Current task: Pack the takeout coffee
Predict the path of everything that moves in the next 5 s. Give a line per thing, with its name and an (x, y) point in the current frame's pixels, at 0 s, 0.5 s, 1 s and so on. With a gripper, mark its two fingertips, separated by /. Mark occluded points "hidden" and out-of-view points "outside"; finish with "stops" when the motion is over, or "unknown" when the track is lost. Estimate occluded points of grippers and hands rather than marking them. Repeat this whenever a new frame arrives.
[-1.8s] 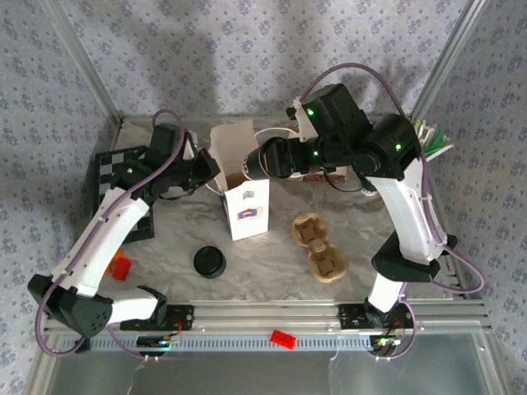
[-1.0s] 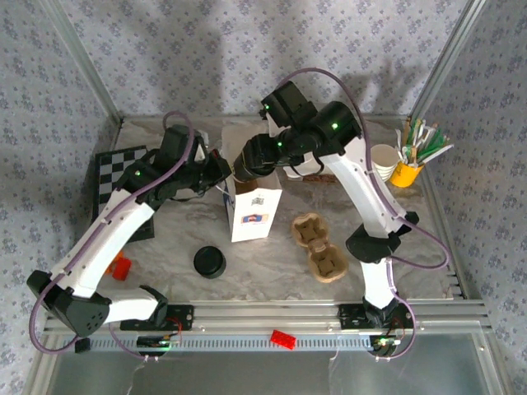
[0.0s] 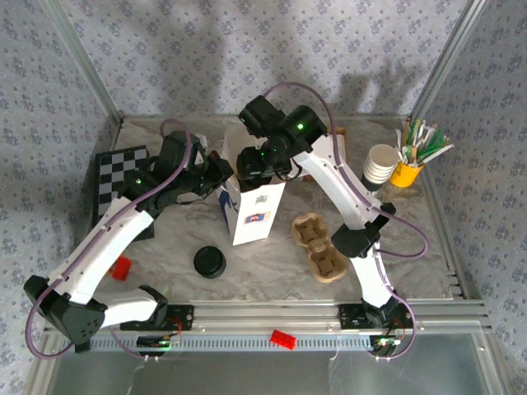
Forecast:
robot's left gripper: (231, 170)/(231, 170) (230, 172)/(230, 171) (225, 173)/(227, 171) (219, 170)/(221, 168) (230, 171)/(230, 171) (227, 170)/(228, 170) (223, 170)/(226, 168) stops
robot's right gripper: (246, 174)/(268, 172) (244, 181)/(265, 178) (244, 183)/(265, 179) (242, 190)/(262, 185) (244, 190)/(264, 186) (245, 194)/(265, 190) (247, 200)/(266, 195) (248, 202)/(267, 197) (249, 205)/(268, 199) (250, 204)/(268, 199) (247, 199)/(265, 194)

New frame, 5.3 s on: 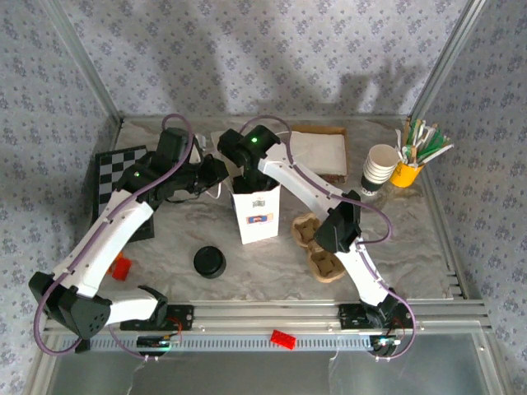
robot's right gripper: (247, 203)/(266, 197) (250, 207)/(268, 201) (250, 207)/(268, 201) (250, 208)/(268, 202) (250, 209)/(268, 204) stops

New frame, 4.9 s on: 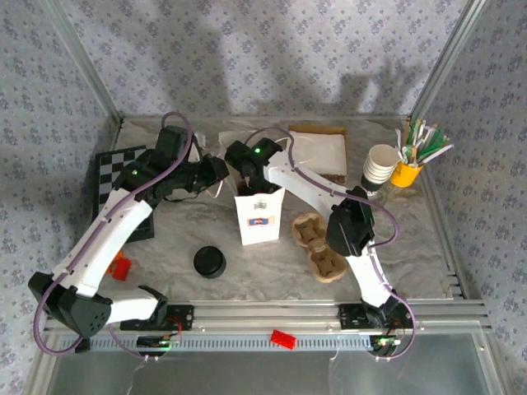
robot's right gripper: (252, 213)/(269, 208) (251, 213)/(269, 207) (250, 213)/(269, 207) (249, 212)/(270, 206) (248, 211)/(271, 204) (248, 208)/(273, 199) (247, 205)/(276, 196) (244, 198)/(275, 190) (243, 194)/(274, 186) stops

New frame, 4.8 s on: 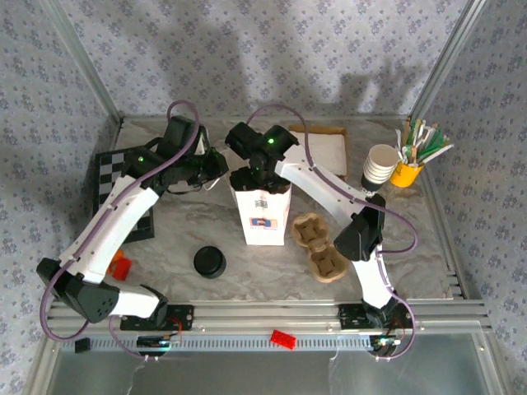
robot's left gripper: (219, 169)/(223, 167) (218, 168)/(223, 166) (216, 167)/(223, 163) (215, 162)/(223, 159) (217, 159)/(225, 155) (218, 151)/(226, 149) (215, 140)/(225, 139) (218, 136)/(228, 135) (215, 134)/(225, 134) stops
robot's right gripper: (243, 191)/(275, 183) (244, 191)/(275, 183) (245, 182)/(271, 176) (249, 169)/(273, 165) (259, 159)/(281, 156) (296, 145)/(318, 146) (380, 147)/(403, 156) (410, 148)/(426, 158) (410, 138)/(421, 144) (412, 143)/(420, 148) (415, 145)/(415, 146)

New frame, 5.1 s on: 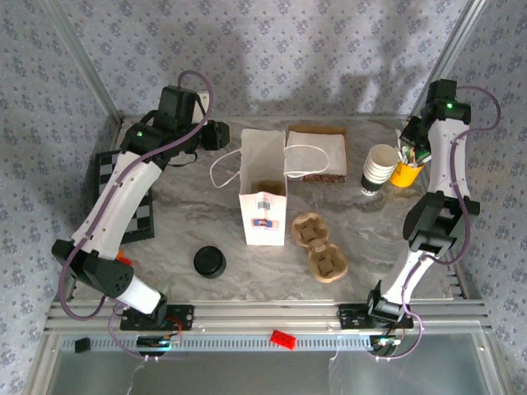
brown wrapped straw: (413, 146) (412, 144) (414, 140) (410, 127) (375, 118) (340, 129) (304, 140) (269, 149) hidden hidden hidden
robot's left gripper: (214, 134)/(225, 134) (214, 134)/(225, 133) (214, 133)/(225, 133) (213, 133)/(224, 132) (206, 132)/(217, 131) (197, 147)/(208, 145) (189, 151)/(200, 149) (188, 154)/(199, 151) (188, 153)/(200, 150) (202, 149)/(214, 146) (203, 150)/(216, 147)
robot's right gripper: (415, 145)/(416, 145) (415, 139)/(416, 140) (417, 131)/(417, 131) (403, 112)/(403, 112) (374, 103)/(375, 103) (318, 109)/(318, 109) (292, 114)/(292, 114) (276, 136)/(276, 136) (292, 122)/(306, 127) (332, 141)/(347, 148) (322, 161)/(338, 170)

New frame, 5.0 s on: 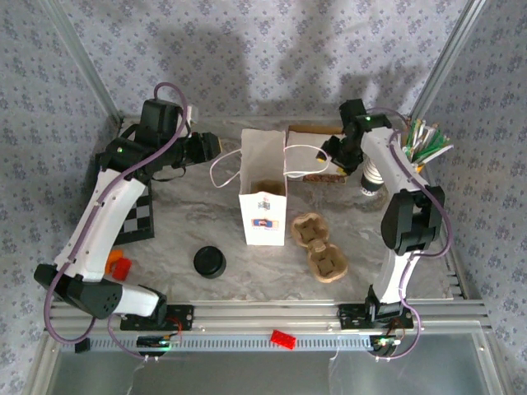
white paper napkin: (317, 153) (317, 153) (317, 153) (316, 153) (314, 152) (321, 142) (344, 126) (342, 124) (336, 124) (318, 124) (300, 125)
robot's left gripper: (203, 150)/(216, 147) (199, 150)/(212, 147) (196, 152)/(209, 149) (195, 152)/(209, 149) (194, 152)/(208, 149) (189, 141)/(206, 139) (223, 147)/(244, 154) (283, 133)/(303, 159) (304, 133)/(316, 156) (308, 133)/(313, 143) (303, 130)/(303, 131)
robot's right gripper: (322, 161)/(337, 170) (311, 163)/(326, 173) (309, 168)/(319, 175) (310, 165)/(317, 170) (313, 165)/(313, 165) (330, 134)/(330, 134) (359, 116)/(359, 116) (347, 118)/(348, 118) (344, 114)/(345, 114) (341, 115)/(341, 115) (336, 101)/(344, 105)

